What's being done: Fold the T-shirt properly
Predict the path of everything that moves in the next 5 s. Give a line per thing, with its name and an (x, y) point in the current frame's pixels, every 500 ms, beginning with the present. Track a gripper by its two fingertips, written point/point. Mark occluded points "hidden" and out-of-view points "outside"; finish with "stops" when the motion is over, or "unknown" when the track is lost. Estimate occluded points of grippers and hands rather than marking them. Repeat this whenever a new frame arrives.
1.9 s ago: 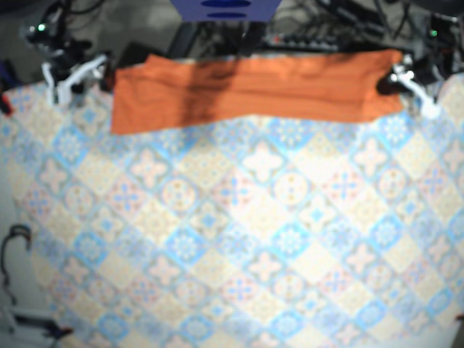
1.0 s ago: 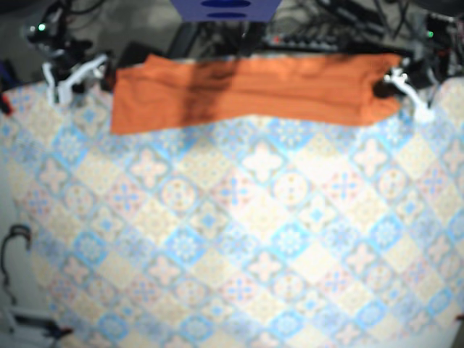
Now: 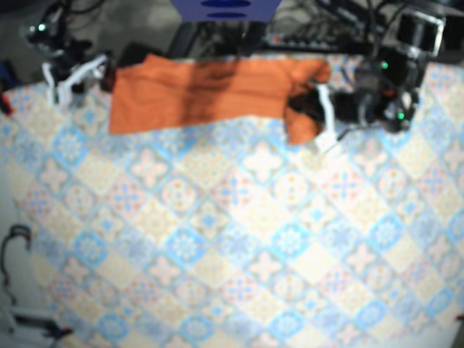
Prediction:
orange T-shirt: (218, 94) (211, 95) (204, 96) (199, 97) (196, 96) stops
robot's left gripper: (292, 100)/(291, 99) (241, 98)/(240, 97) (217, 103)/(217, 101) (200, 98)/(200, 96) (202, 97)/(202, 96) (207, 111)/(194, 82) (219, 110)/(205, 80) (232, 103)/(216, 78) (253, 118)/(247, 112) (241, 99)/(240, 99) (222, 87)/(221, 87)
robot's right gripper: (116, 82)/(92, 84) (116, 83)/(92, 84) (118, 82)/(95, 84) (120, 92)/(96, 92) (120, 89)/(97, 90) (120, 89)/(97, 90) (121, 89)/(97, 90) (119, 85)/(95, 86) (124, 83)/(100, 84) stops

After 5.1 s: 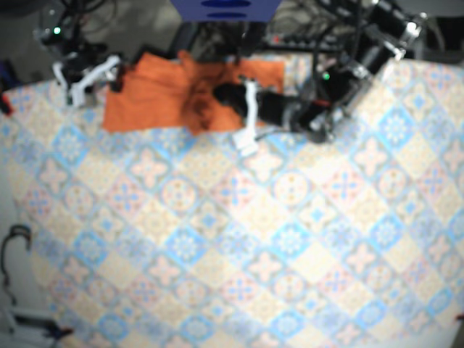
robot's left gripper: (216, 87)/(216, 87) (199, 94)/(199, 94) (212, 103)/(212, 103) (237, 91)/(237, 91) (209, 73)/(209, 73) (208, 90)/(208, 90) (192, 108)/(192, 107) (217, 105)/(217, 105) (222, 106)/(222, 106) stops
robot's right gripper: (125, 83)/(101, 84) (128, 82)/(104, 82) (128, 82)/(104, 83) (128, 82)/(104, 83) (128, 82)/(104, 83) (128, 81)/(104, 82) (136, 85)/(112, 86) (145, 75)/(122, 75) (131, 94)/(109, 94) (114, 114)/(99, 109) (118, 103)/(104, 93)

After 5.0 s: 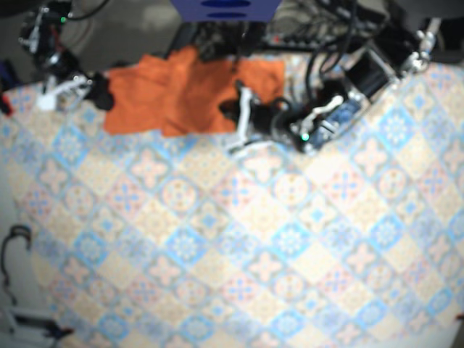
orange T-shirt: (194, 95) (194, 95) (194, 95) (197, 94) (200, 96) (198, 96) (197, 96) (209, 99) (222, 96) (229, 96) (233, 96)
robot's left gripper: (222, 103)/(222, 102) (225, 110)/(224, 109) (225, 110)/(224, 109) (224, 110)/(224, 109) (238, 105)/(238, 104) (257, 92)/(257, 92) (252, 89)/(251, 88) stops
robot's right gripper: (118, 103)/(104, 93) (137, 102)/(121, 94) (137, 95)/(123, 89) (143, 85)/(137, 84) (143, 94)/(140, 94) (142, 99)/(139, 99) (142, 99)/(140, 99) (164, 110)/(162, 111) (215, 82)/(212, 84) (221, 96)/(219, 99) (241, 103)/(240, 107)

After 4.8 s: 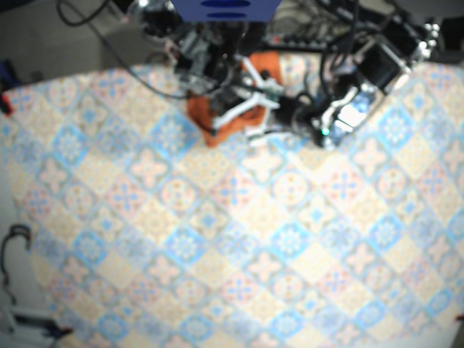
orange T-shirt: (233, 96) (233, 96) (232, 96) (242, 107) (250, 115) (251, 115) (251, 115) (252, 115) (256, 116) (261, 117) (262, 119)
robot's left gripper: (251, 88)/(251, 88) (250, 89)/(250, 89) (252, 95)/(252, 95) (275, 117)/(275, 116) (267, 120)/(266, 120) (260, 126)/(260, 126) (289, 119)/(289, 119) (285, 110)/(285, 110) stops
robot's right gripper: (242, 100)/(241, 103) (245, 104)/(243, 107) (245, 104)/(244, 107) (246, 102)/(245, 105) (246, 101)/(245, 104) (246, 101)/(245, 104) (246, 107)/(245, 110) (252, 109)/(251, 112) (264, 114)/(263, 118) (275, 116)/(275, 119) (281, 123)/(281, 127)

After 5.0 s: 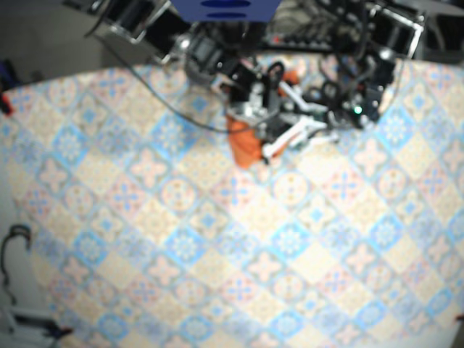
orange T-shirt: (262, 119) (262, 119) (260, 120) (262, 122) (264, 124) (270, 125) stops
robot's left gripper: (282, 111)/(282, 111) (281, 113)/(280, 112) (281, 116)/(277, 112) (292, 132)/(285, 126) (300, 132)/(283, 115) (320, 149)/(300, 131) (328, 145)/(308, 127) (361, 142)/(340, 127) (362, 143)/(341, 128) (363, 133)/(342, 121) (365, 133)/(345, 122)
robot's right gripper: (281, 123)/(281, 127) (279, 120)/(278, 123) (274, 121)/(274, 124) (279, 129)/(279, 133) (276, 124)/(275, 127) (279, 123)/(278, 127) (284, 120)/(283, 123) (274, 118)/(274, 121) (280, 117)/(279, 121) (291, 115)/(287, 134) (312, 136)/(305, 162)

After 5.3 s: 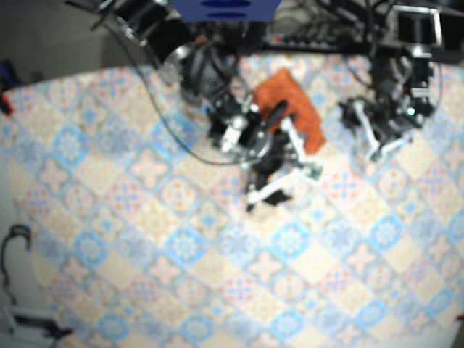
orange T-shirt: (272, 123) (272, 123) (272, 122) (272, 122) (272, 122) (272, 122) (272, 122) (272, 122) (265, 125) (255, 132) (254, 133)
robot's left gripper: (365, 130)/(345, 119) (365, 130)/(345, 118) (360, 131)/(341, 117) (356, 122)/(340, 103) (355, 98)/(344, 83) (333, 110)/(333, 109) (328, 126)/(328, 125) (325, 99)/(324, 98) (316, 110)/(316, 109) (303, 132)/(303, 131) (301, 149)/(301, 149)
robot's right gripper: (295, 163)/(283, 188) (241, 141)/(228, 162) (235, 142)/(220, 164) (208, 138)/(195, 159) (188, 141)/(188, 141) (190, 138)/(190, 138) (200, 128)/(200, 128) (197, 129)/(196, 130) (195, 124)/(194, 124) (182, 112)/(182, 112) (181, 100)/(181, 101)

